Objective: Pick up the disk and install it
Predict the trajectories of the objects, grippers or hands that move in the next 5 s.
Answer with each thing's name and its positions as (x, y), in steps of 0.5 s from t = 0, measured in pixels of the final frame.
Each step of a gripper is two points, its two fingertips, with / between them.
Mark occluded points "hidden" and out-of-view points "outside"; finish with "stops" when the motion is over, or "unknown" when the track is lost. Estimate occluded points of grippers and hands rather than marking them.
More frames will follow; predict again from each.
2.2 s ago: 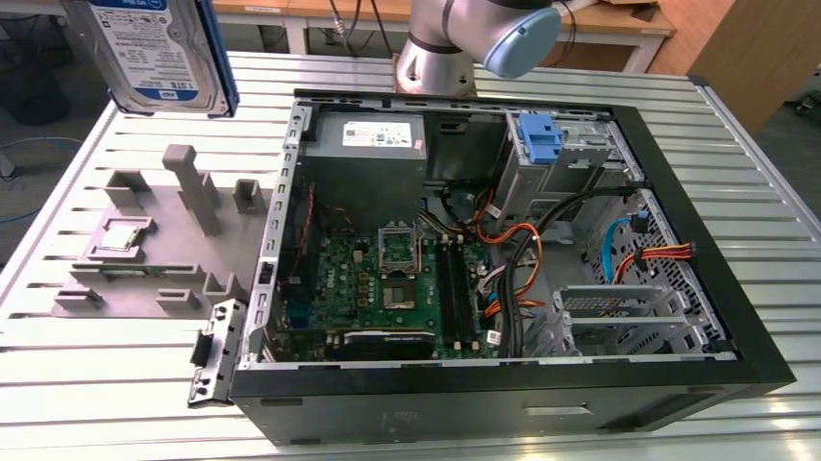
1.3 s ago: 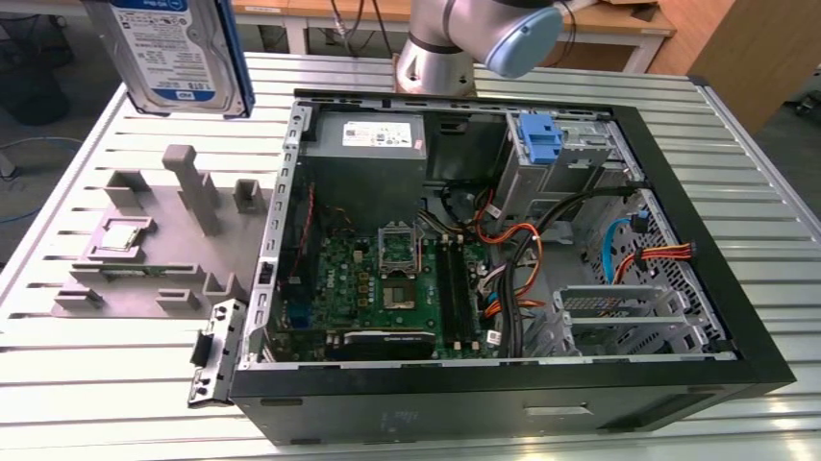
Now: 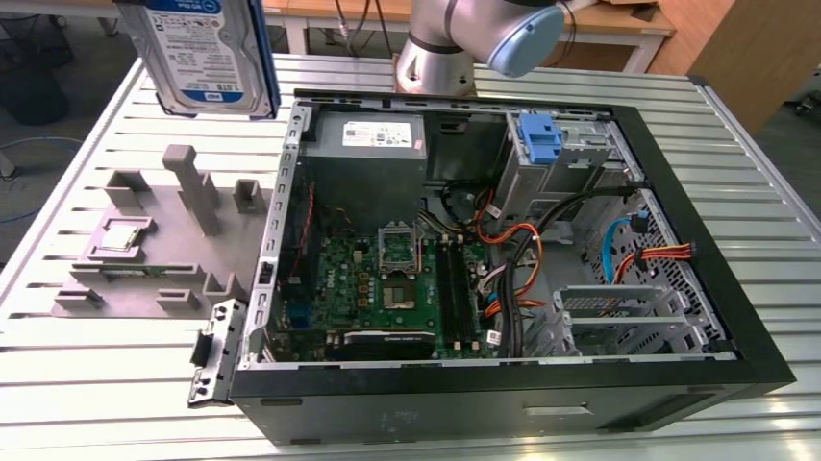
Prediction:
hard drive in blue caddy: (199, 35) (201, 37) (201, 39) (202, 42) (207, 43) (214, 44) (221, 44) (228, 45) (233, 45) (237, 45) (242, 47)
gripper: outside/(131, 11) outside/(133, 12) outside/(132, 14) outside/(131, 16) outside/(138, 17) (159, 0)/(148, 18) (167, 1)/(156, 18) (174, 1)/(163, 18) (179, 1)/(168, 19) (184, 2)/(174, 19) (188, 3)/(178, 20)

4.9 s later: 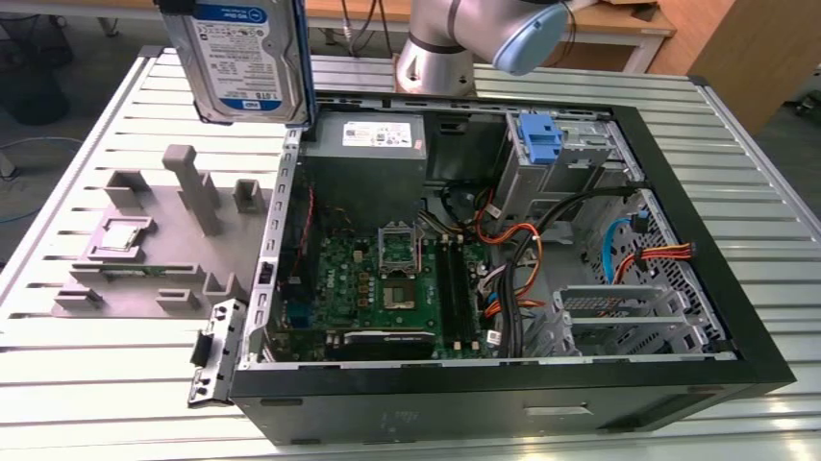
hard drive in blue caddy: (241, 46) (245, 51) (248, 56) (251, 61) (258, 64) (266, 66) (274, 68) (282, 70) (285, 70) (285, 70) (294, 71)
gripper: (188, 2)/(178, 20) (187, 5)/(177, 23) (185, 15)/(175, 33) (196, 18)/(186, 37) (216, 19)/(207, 38) (232, 21)/(224, 39) (236, 24)/(228, 43) stops

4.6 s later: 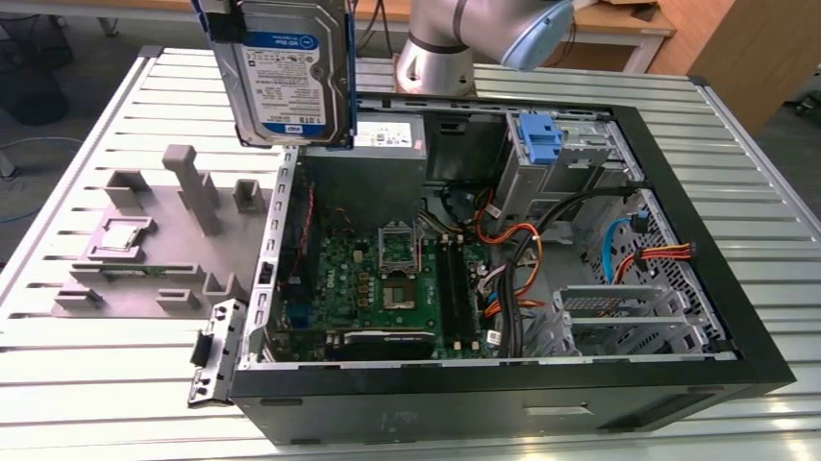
hard drive in blue caddy: (285, 70) (296, 71) (306, 73) (315, 76) (323, 79) (333, 82) (346, 85) (358, 89) (371, 92) (374, 99) (383, 103)
gripper: (236, 27)/(229, 46) (244, 28)/(237, 47) (262, 28)/(256, 47) (277, 29)/(272, 48) (282, 32)/(277, 51) (281, 41)/(276, 61) (293, 45)/(287, 65) (314, 48)/(310, 68) (326, 51)/(323, 71) (327, 58)/(324, 78) (334, 63)/(331, 84)

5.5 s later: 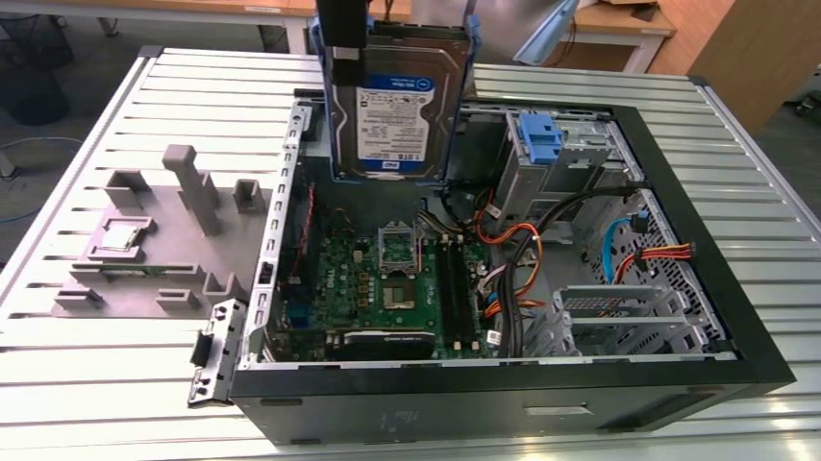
hard drive in blue caddy: (395, 106) (407, 111) (419, 116) (431, 120) (444, 124) (459, 126) (462, 126) stops
gripper: (349, 66)/(347, 86) (354, 70)/(353, 91) (357, 78)/(355, 100) (377, 82)/(377, 103) (400, 84)/(401, 105) (414, 85)/(415, 106) (415, 85)/(417, 106) (415, 86)/(417, 107) (415, 84)/(417, 106) (416, 75)/(418, 97) (416, 73)/(418, 94)

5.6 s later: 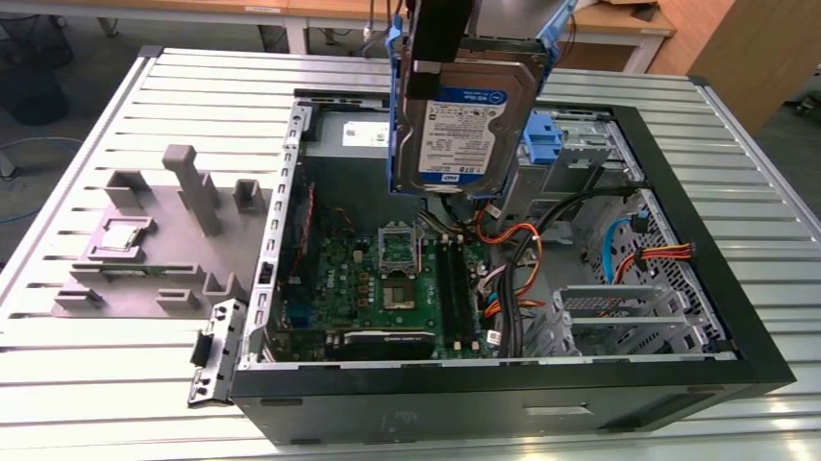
hard drive in blue caddy: (464, 119) (465, 123) (467, 127) (468, 132) (469, 134) (471, 136) (473, 138) (475, 139) (476, 142) (478, 148) (480, 153)
gripper: (417, 77)/(418, 98) (417, 80)/(419, 102) (418, 84)/(419, 106) (418, 88)/(420, 111) (419, 92)/(420, 115) (419, 94)/(421, 118) (419, 96)/(421, 120) (420, 97)/(422, 121) (426, 98)/(428, 122) (428, 98)/(430, 122) (429, 106)/(431, 131)

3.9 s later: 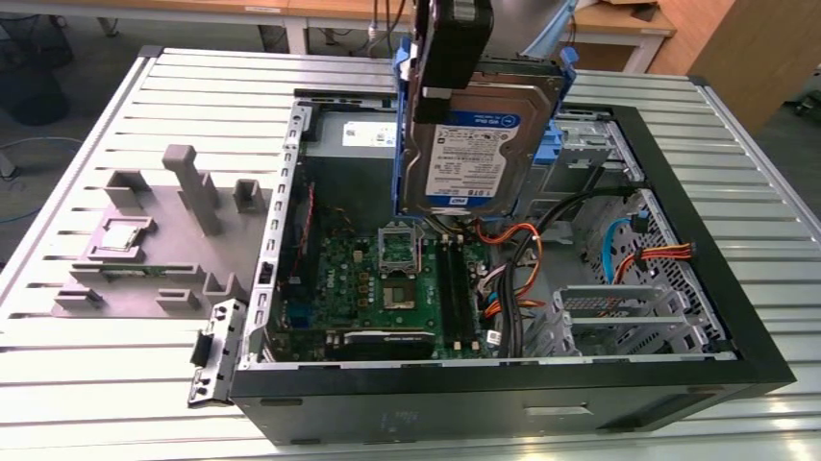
hard drive in blue caddy: (476, 141) (478, 146) (480, 152) (482, 158) (495, 161) (511, 164) (520, 171) (526, 180) (531, 190) (539, 195) (548, 197)
gripper: (424, 98)/(426, 122) (428, 98)/(430, 122) (429, 104)/(431, 128) (430, 115)/(433, 141) (440, 120)/(443, 146) (462, 122)/(466, 148) (468, 127)/(473, 153) (471, 140)/(476, 168) (476, 151)/(481, 180) (489, 157)/(496, 187) (505, 160)/(512, 191)

